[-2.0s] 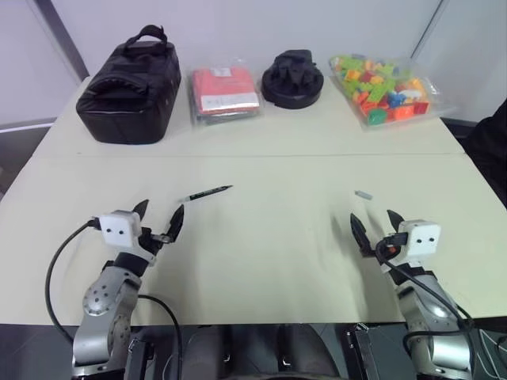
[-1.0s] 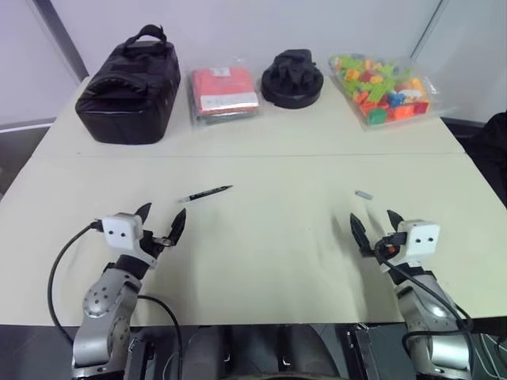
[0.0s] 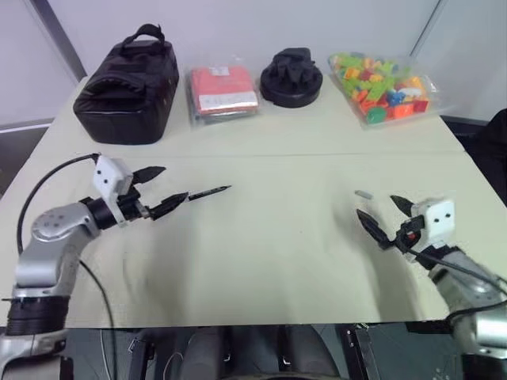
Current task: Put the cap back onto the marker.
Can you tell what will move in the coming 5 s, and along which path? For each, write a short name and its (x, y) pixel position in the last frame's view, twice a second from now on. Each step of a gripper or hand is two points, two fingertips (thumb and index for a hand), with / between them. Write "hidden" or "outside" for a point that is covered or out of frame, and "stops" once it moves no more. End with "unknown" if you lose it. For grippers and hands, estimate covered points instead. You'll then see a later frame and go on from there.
black marker: (206, 193) (206, 193) (206, 193) (206, 193) (208, 193) (216, 191) (223, 190) (229, 193) (228, 200) (225, 201) (221, 200)
left gripper: (166, 168)/(189, 192) (178, 177)/(194, 202) (208, 166)/(221, 190) (212, 179)/(221, 203) (216, 179)/(225, 200) (226, 188)/(227, 191) (232, 187)/(234, 190) (237, 189)/(237, 194) (236, 197)/(237, 202) (233, 197)/(234, 202) (230, 196)/(231, 202)
right gripper: (356, 209)/(390, 196) (328, 213)/(346, 183) (317, 222)/(335, 192) (314, 222)/(334, 194) (314, 220)/(335, 193) (314, 219)/(335, 194) (339, 209)/(363, 186) (362, 199)/(386, 180) (356, 203)/(376, 184) (354, 202)/(370, 186) (352, 195)/(357, 190)
human hand: outside outside outside outside (491, 181)/(496, 190) (493, 179)/(498, 189) (497, 188)/(505, 195) (496, 191)/(505, 197) (492, 186)/(497, 194) (479, 170)/(482, 177) (487, 180)/(491, 189)

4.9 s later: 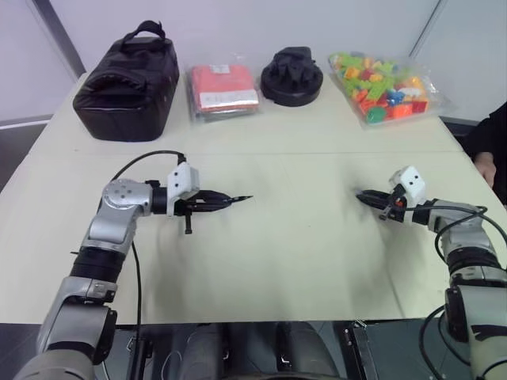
black marker: (223, 202) (216, 192) (245, 189) (260, 192) (266, 192) (262, 193) (264, 193) (263, 194) (261, 192) stops
small gray marker cap: (364, 193) (343, 190) (319, 194) (308, 193) (301, 194) (300, 195) (299, 194) (294, 197) (290, 196) stops
left gripper: (231, 198)/(232, 203) (226, 189)/(227, 194) (253, 185)/(254, 191) (267, 189)/(267, 194) stops
right gripper: (356, 196)/(361, 191) (338, 194)/(342, 188) (314, 198)/(318, 191) (303, 197)/(307, 190) (297, 199)/(301, 191) (298, 199)/(300, 192) (296, 198)/(299, 191) (291, 200)/(294, 193) (286, 200)/(290, 192) stops
human hand: (486, 180)/(490, 188) (490, 182)/(495, 192) (493, 187)/(500, 198) (492, 186)/(501, 197) (489, 180)/(497, 191) (488, 178)/(496, 190) (488, 178)/(496, 190) (488, 178)/(496, 190) (489, 182)/(497, 193) stops

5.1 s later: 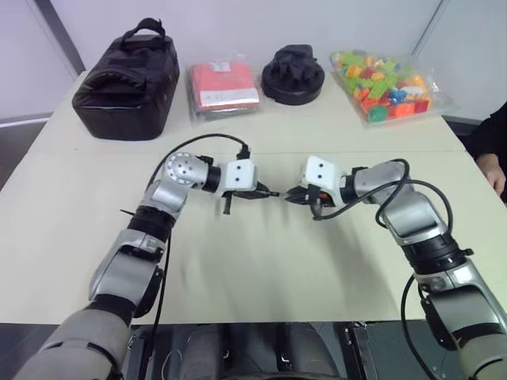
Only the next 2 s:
black marker: (258, 192) (259, 203) (219, 170) (176, 204) (176, 211)
small gray marker cap: (288, 196) (285, 207) (241, 158) (187, 184) (186, 189)
left gripper: (270, 190)/(269, 196) (270, 201)/(269, 207) (227, 163)/(229, 168) (179, 196)/(183, 199) (128, 178)/(161, 180)
right gripper: (284, 199)/(287, 192) (303, 217)/(304, 191) (323, 182)/(343, 153) (303, 168)/(333, 150) (347, 155)/(384, 146)

